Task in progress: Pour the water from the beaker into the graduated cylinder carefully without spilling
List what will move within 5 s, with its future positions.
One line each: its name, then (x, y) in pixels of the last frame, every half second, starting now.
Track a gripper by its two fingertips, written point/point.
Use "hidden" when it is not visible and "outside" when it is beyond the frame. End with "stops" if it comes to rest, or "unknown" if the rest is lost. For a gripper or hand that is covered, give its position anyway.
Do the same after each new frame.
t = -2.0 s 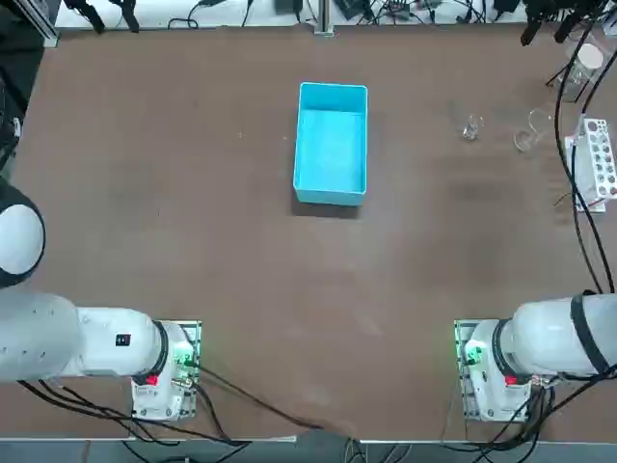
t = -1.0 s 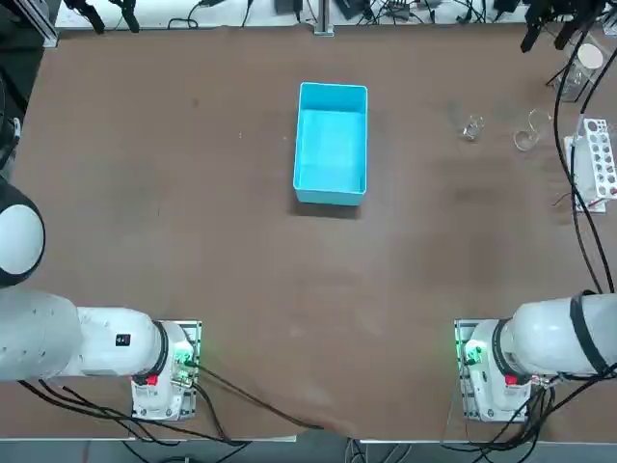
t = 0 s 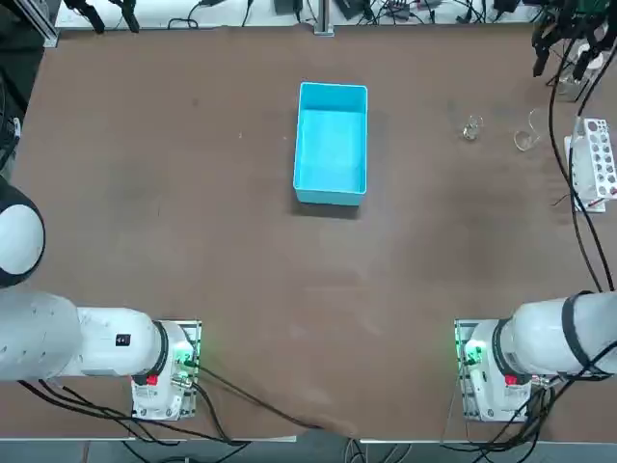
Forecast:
right gripper: (537, 75)/(577, 79) (525, 88)/(563, 91) (490, 99)/(521, 105) (474, 104)/(500, 117) (459, 109)/(479, 128) (451, 116)/(466, 138) (456, 119)/(468, 141) (464, 119)/(474, 142) (469, 121)/(477, 140) (473, 121)/(479, 136) (482, 108)/(489, 122)

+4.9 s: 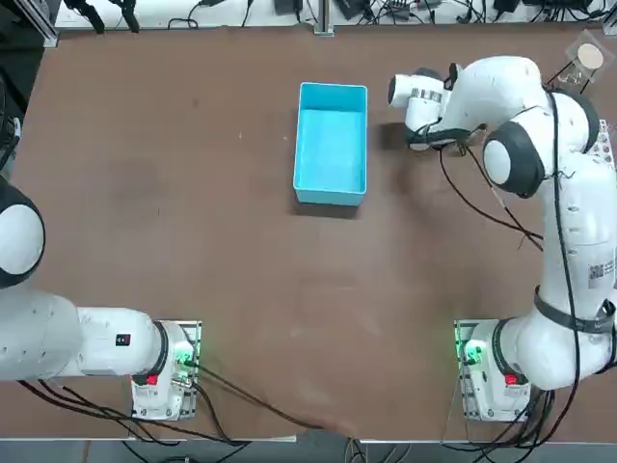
right gripper: (476, 115)/(483, 129) (499, 87)/(506, 100) (517, 88)/(523, 101) (527, 98)/(533, 111) (534, 104)/(539, 118) (536, 109)/(540, 123) (537, 112)/(541, 126) (536, 113)/(539, 127) (537, 112)/(541, 127) (537, 108)/(543, 126) (536, 104)/(543, 124)

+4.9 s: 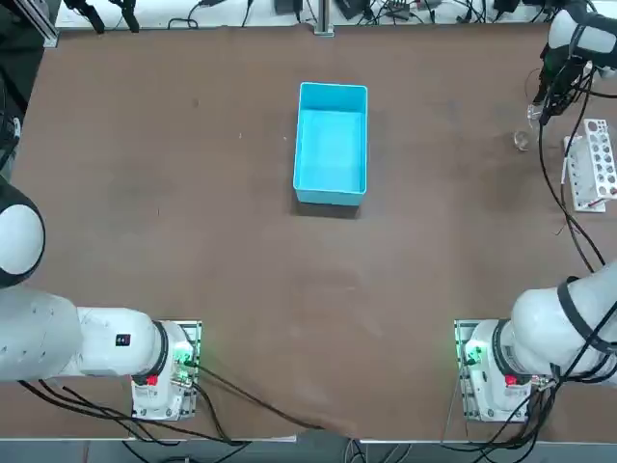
small clear glass beaker: (535, 113) (535, 112) (535, 112) (537, 109) (533, 101) (528, 95) hidden hidden hidden hidden hidden
right gripper: (536, 104)/(543, 124) (536, 103)/(543, 123) (536, 103)/(543, 123) (538, 99)/(546, 118) (534, 94)/(541, 109) (521, 88)/(527, 101) (489, 90)/(496, 104) (466, 106)/(472, 121) (457, 116)/(463, 132) (455, 120)/(460, 136) (454, 118)/(460, 138)

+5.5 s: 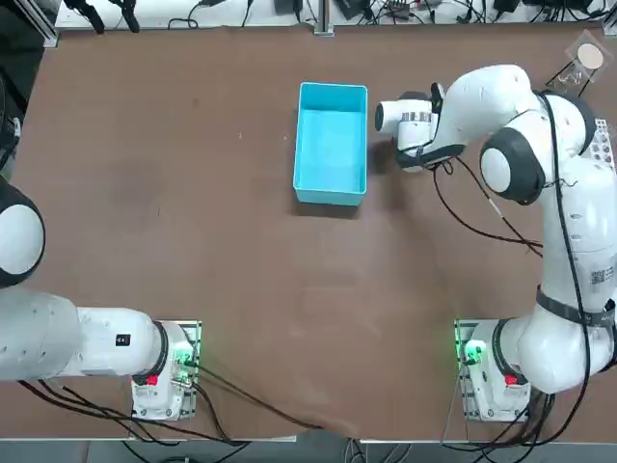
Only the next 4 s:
right gripper: (451, 114)/(462, 141) (442, 101)/(457, 124) (433, 88)/(451, 107) (424, 75)/(446, 90) (458, 63)/(486, 74) (492, 51)/(525, 57) (511, 42)/(547, 46) (516, 39)/(552, 41) (521, 35)/(556, 36)

